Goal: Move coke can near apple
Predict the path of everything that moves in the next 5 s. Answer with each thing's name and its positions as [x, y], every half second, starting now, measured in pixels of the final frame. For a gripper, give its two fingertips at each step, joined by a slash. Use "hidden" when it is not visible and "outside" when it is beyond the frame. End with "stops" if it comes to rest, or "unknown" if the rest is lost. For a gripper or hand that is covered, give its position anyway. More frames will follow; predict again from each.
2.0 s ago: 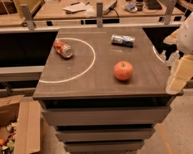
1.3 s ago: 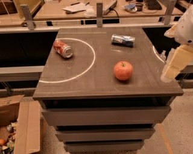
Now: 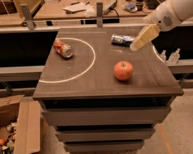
robot gripper: [133, 48]/[140, 35] [117, 46]/[124, 35] [109, 45]/[112, 36] [104, 45]/[108, 38] [96, 45]/[101, 38] [88, 45]/[93, 38] [80, 47]/[85, 40] [74, 50]/[79, 42] [68, 52]/[74, 45] [64, 53]/[70, 45] [60, 54]/[66, 46]

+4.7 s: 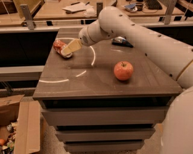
red coke can: [63, 49] [63, 49] [63, 48] [64, 47] [65, 46] [73, 43] [82, 46] [92, 49] [98, 51] [102, 53] [103, 55]
robot gripper: [63, 53]/[68, 45] [59, 55]/[65, 47] [59, 54]/[65, 46] [61, 52]/[65, 45] [62, 51]/[66, 44] [70, 48]/[75, 41] [81, 51]/[84, 43] [90, 55]/[94, 47] [97, 57]/[100, 49] [101, 59]/[104, 51] [101, 61]/[105, 52]

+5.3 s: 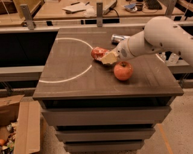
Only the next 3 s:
robot gripper: [102, 62]/[105, 54] [99, 65]/[104, 55] [96, 69]/[103, 57] [100, 62]/[105, 53] [106, 52]/[110, 46] [113, 43]/[116, 37] [114, 38]/[118, 33]

